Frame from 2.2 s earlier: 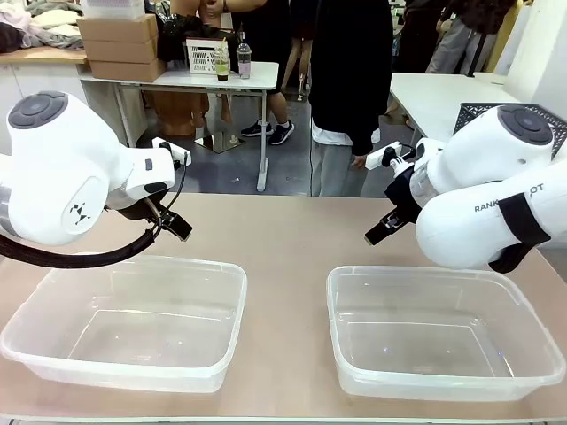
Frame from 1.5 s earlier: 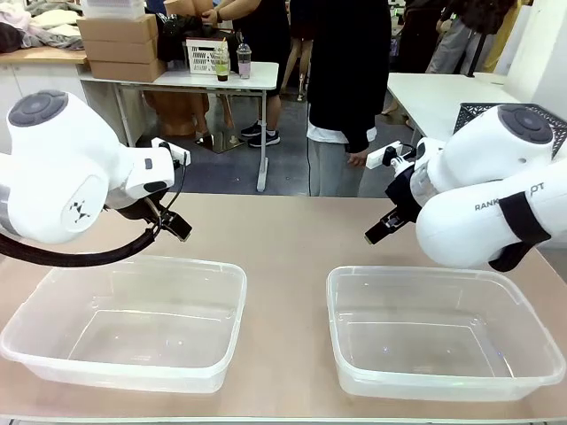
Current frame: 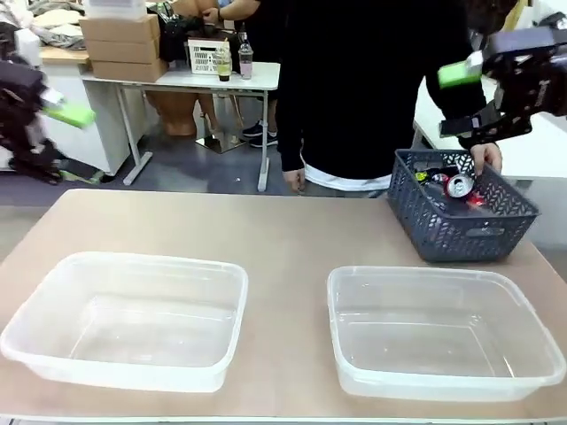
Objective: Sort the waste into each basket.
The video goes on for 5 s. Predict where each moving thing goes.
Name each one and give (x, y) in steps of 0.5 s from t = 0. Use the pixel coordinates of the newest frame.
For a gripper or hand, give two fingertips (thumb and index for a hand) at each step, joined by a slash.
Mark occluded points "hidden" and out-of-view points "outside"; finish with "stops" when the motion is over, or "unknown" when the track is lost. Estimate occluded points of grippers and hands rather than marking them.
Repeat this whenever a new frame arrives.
dark gray perforated basket: (461, 205) (460, 220) stops
flattened red can: (474, 199) (473, 218) hidden hidden hidden hidden hidden hidden hidden hidden (499, 233)
dented red can: (452, 183) (447, 200) hidden hidden hidden hidden hidden hidden hidden hidden (462, 223)
dark blue and yellow can: (429, 176) (425, 189) hidden hidden hidden hidden hidden hidden hidden hidden hidden
plastic bottle with pink label: (461, 212) (456, 228) hidden hidden hidden hidden hidden hidden hidden hidden (452, 230)
clear unlabeled plastic bottle: (446, 208) (441, 223) hidden hidden hidden hidden hidden hidden hidden hidden (452, 233)
hand on the left: (302, 188)/(297, 193) (305, 193)/(299, 198) outside outside outside outside (433, 166)/(430, 180) (432, 164)/(431, 180) (430, 164)/(431, 182) outside outside
hand on the right: (478, 174)/(494, 175) (479, 192)/(497, 194) outside outside outside outside (468, 183)/(485, 185) (466, 183)/(484, 188) outside outside outside
robot's left gripper: (94, 132)/(102, 177) (73, 115)/(90, 173) (77, 120)/(90, 174) (56, 235)/(33, 249) outside (23, 281)/outside (43, 285)/(0, 279) (56, 280)/(13, 276) (75, 287)/(32, 288) (50, 295)/(40, 294) (51, 294)/(42, 293)
robot's right gripper: (434, 131)/(431, 84) (437, 134)/(441, 77) (442, 132)/(444, 77) (339, 205)/(312, 166) (245, 311)/(194, 309) (264, 314)/(206, 304) (291, 319)/(237, 303) (282, 325)/(227, 308) (270, 338)/(218, 323) (242, 339)/(237, 338) (244, 336)/(232, 333)

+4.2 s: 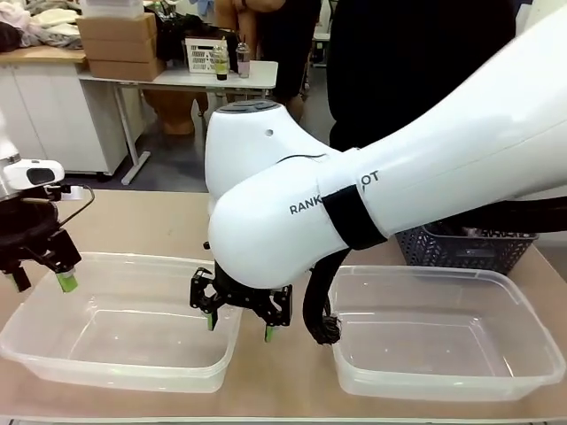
clear plastic bin: (126, 322) (126, 322) (123, 320) (127, 312) (153, 258) (166, 247) (237, 248) (307, 249) (319, 249) stops
flattened red can: hidden (496, 232) (502, 234) (495, 230) (486, 228) (478, 223) hidden hidden hidden hidden hidden
dented red can: hidden (462, 223) (462, 223) (461, 219) (460, 213) (459, 211) (461, 210) (464, 208) (464, 207) stops
clear plastic cup: hidden hidden hidden hidden (440, 191) (440, 211) hidden hidden hidden hidden hidden
hand on the left: outside outside outside (459, 193)/(462, 205) (452, 162)/(450, 181) (455, 194)/(450, 215) outside outside outside outside outside
hand on the right: outside outside outside (494, 209)/(506, 220) (472, 199)/(479, 233) (457, 191)/(464, 207) (459, 187)/(466, 202) (460, 182)/(468, 196) stops
robot's left gripper: (64, 295)/(38, 295) (53, 295)/(37, 293) (50, 292)/(46, 292) (51, 288)/(46, 288) (61, 235)/(56, 236) (74, 220)/(69, 221) (117, 225)/(112, 227) (210, 238)/(205, 240) (212, 234)/(207, 235) (213, 228)/(208, 229) (212, 235)/(207, 236)
robot's right gripper: (255, 341)/(226, 334) (245, 339)/(236, 337) (236, 335)/(232, 334) (245, 326)/(242, 325) (292, 258)/(289, 258) (300, 249)/(297, 249) (334, 244)/(331, 244) (420, 238)/(417, 239) stops

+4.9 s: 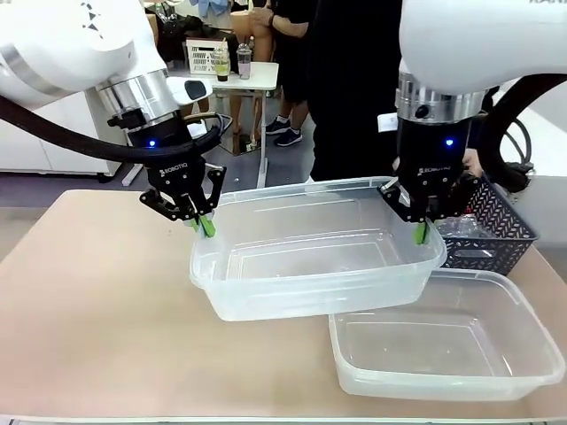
clear plastic bin: (316, 249) (316, 249) (316, 249) (316, 249) (316, 249) (316, 249) (316, 249) (316, 249) (316, 249) (316, 249) (309, 232)
flattened red can: hidden hidden hidden (258, 242) (253, 244) (252, 256) (251, 266) (249, 266) (247, 265) (247, 265) (243, 244)
dented red can: (462, 204) hidden hidden hidden (323, 162) (293, 225) (283, 235) (283, 234) (283, 234) (283, 234) (279, 218)
dark blue and yellow can: hidden hidden hidden hidden hidden hidden (375, 141) (326, 205) (278, 268) (278, 268) (278, 247)
hand on the left: outside outside outside (367, 103)/(372, 130) (318, 137)/(319, 160) (342, 148)/(343, 176) (367, 125)/(378, 147) (334, 149)/(337, 165) (301, 174)/(296, 182) (261, 153)/(265, 181) (223, 143)/(233, 181)
hand on the right: (461, 179)/(469, 193) outside outside outside outside outside outside outside (461, 147)/(466, 159) (414, 145)/(407, 172) (378, 137)/(365, 184)
robot's left gripper: (212, 235)/(207, 236) (212, 234)/(207, 236) (212, 235)/(207, 236) (212, 235)/(207, 236) (212, 235)/(207, 236) (212, 235)/(207, 236) (212, 235)/(207, 236) (212, 235)/(207, 236) (212, 235)/(207, 236) (212, 235)/(207, 236) (212, 223)/(207, 225)
robot's right gripper: (424, 240)/(420, 241) (424, 240)/(420, 241) (424, 240)/(420, 241) (424, 240)/(420, 241) (424, 240)/(420, 241) (424, 240)/(420, 241) (424, 240)/(420, 241) (424, 240)/(420, 241) (424, 240)/(420, 241) (424, 240)/(420, 241) (415, 229)/(411, 229)

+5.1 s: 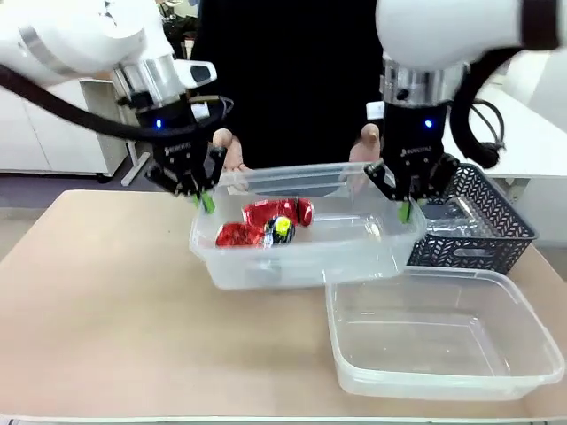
clear plastic bin: (307, 226) (293, 186) (295, 185) (294, 186) (293, 186) (293, 186) (293, 187) (295, 188) (294, 188) (284, 174) (248, 157)
flattened red can: (242, 237) (237, 189) (237, 188) (236, 189) (235, 190) (236, 190) (237, 190) (239, 191) (239, 192) (231, 177) (227, 146)
dented red can: (277, 213) (270, 178) (271, 177) (271, 178) (270, 178) (271, 178) (272, 179) (273, 180) (274, 180) (265, 167) (249, 149)
dark blue and yellow can: (277, 240) (263, 196) (265, 196) (264, 197) (264, 198) (264, 198) (265, 198) (266, 199) (267, 200) (266, 189) hidden
hand on the left: (216, 142)/(226, 182) (229, 131)/(227, 173) (236, 132)/(227, 173) (237, 132)/(227, 173) (237, 133)/(228, 173) (233, 135)/(231, 174) (229, 138)/(233, 175) (229, 139)/(235, 176) (231, 140)/(235, 177) (218, 129)/(224, 164) outside
hand on the right: (372, 135)/(359, 186) (365, 144)/(354, 186) (366, 143)/(356, 186) (364, 141)/(356, 187) (363, 139)/(356, 188) (361, 141)/(355, 188) (359, 142)/(355, 189) (359, 143)/(355, 189) (357, 143)/(355, 190) (342, 129)/(343, 174) (315, 120)/(313, 171)
robot's left gripper: (213, 208)/(209, 209) (217, 164)/(213, 165) (215, 163)/(211, 164) (216, 162)/(210, 164) (222, 154)/(200, 159) (218, 125)/(175, 138) (217, 129)/(171, 143) (218, 127)/(172, 141) (193, 136)/(139, 146) (233, 222)/(177, 227) (238, 223)/(182, 230)
robot's right gripper: (408, 218)/(405, 218) (380, 190)/(377, 190) (382, 189)/(379, 189) (383, 189)/(378, 189) (388, 170)/(367, 169) (402, 153)/(362, 140) (402, 159)/(362, 145) (402, 157)/(362, 144) (470, 165)/(426, 153) outside/(563, 250) outside/(561, 250)

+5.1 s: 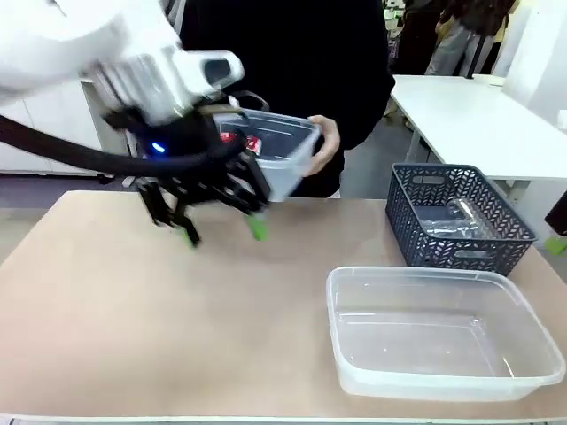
clear plastic bin: (239, 154) (171, 180) (103, 205) (77, 214) stops
clear plastic bin: (440, 333) (440, 333) (440, 333) (440, 333) (440, 333) (440, 333) (438, 333) (441, 333) (413, 294) (363, 238) (313, 219)
flattened red can: (226, 140) hidden hidden hidden (126, 197) stops
dented red can: (245, 145) hidden hidden hidden (108, 201) stops
clear plastic cup: (468, 218) (468, 218) (468, 218) (468, 218) (468, 218) (468, 218) (468, 217) (467, 199) hidden hidden hidden
hand on the left: outside outside outside outside outside (410, 137)/(407, 151) (442, 193)/(439, 210) (452, 205)/(442, 229) (448, 198)/(439, 224) (446, 198)/(444, 220) (449, 199)/(445, 211)
hand on the right: (309, 119)/(307, 172) (335, 149)/(336, 183) (360, 179)/(365, 194) (346, 191)/(350, 197) (363, 191)/(369, 198) (449, 190)/(484, 205) (448, 190)/(480, 210) (449, 174)/(483, 198) outside outside (457, 195)/(484, 215)
robot's left gripper: (253, 232)/(194, 238) (365, 378)/(296, 376) (373, 383)/(306, 381) (360, 349)/(299, 352) (352, 322)/(298, 329) (353, 335)/(314, 337) (338, 334)/(327, 335) (335, 336)/(331, 336) (316, 314)/(312, 315) (239, 246)/(235, 247) (210, 222)/(206, 222)
robot's right gripper: outside/(556, 249) (562, 263)/(516, 265) (555, 269)/(510, 271) (548, 310)/(508, 315) (550, 330)/(511, 334) (536, 338)/(530, 338) (536, 333)/(525, 333) (534, 332)/(529, 332) (554, 321)/(548, 321) (461, 224)/(456, 223) (414, 214)/(409, 213)

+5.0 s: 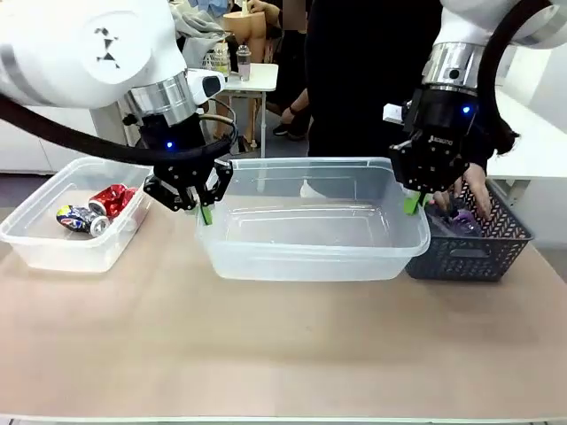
clear plastic bin: (313, 219) (307, 227) (299, 231) stops
plastic bottle with pink label: (463, 220) (462, 217) (459, 202) (457, 168) (403, 120) (291, 180) (282, 226) (284, 238) (289, 245) (291, 256) (292, 261)
clear plastic cup: hidden hidden hidden hidden hidden hidden (398, 137) (307, 157) (261, 237) (258, 239) (257, 240)
clear unlabeled plastic bottle: (448, 228) (448, 228) (448, 228) (448, 228) (448, 228) (448, 228) (448, 228) (448, 228) (431, 203) (389, 140) (358, 120)
hand on the left: (449, 199)/(445, 211) (451, 201)/(446, 215) (454, 190)/(450, 203) (452, 186)/(446, 200) (398, 124)/(392, 149) (293, 161)/(286, 176) (326, 120)/(311, 144) (330, 128)/(303, 149) (307, 153)/(265, 156) (332, 114)/(319, 133) (320, 106)/(325, 127)
hand on the right: (457, 195)/(484, 215) (457, 189)/(466, 208) (459, 185)/(477, 204) (464, 169)/(487, 175) (440, 174)/(446, 189) (433, 189)/(434, 206) (447, 158)/(447, 174) outside (422, 186)/(447, 204) (397, 121)/(391, 151) (384, 104)/(369, 136)
robot's left gripper: (210, 222)/(206, 222) (214, 229)/(211, 230) (210, 234)/(207, 235) stops
robot's right gripper: (414, 214)/(409, 213) (401, 224)/(396, 223) (390, 225)/(386, 224) stops

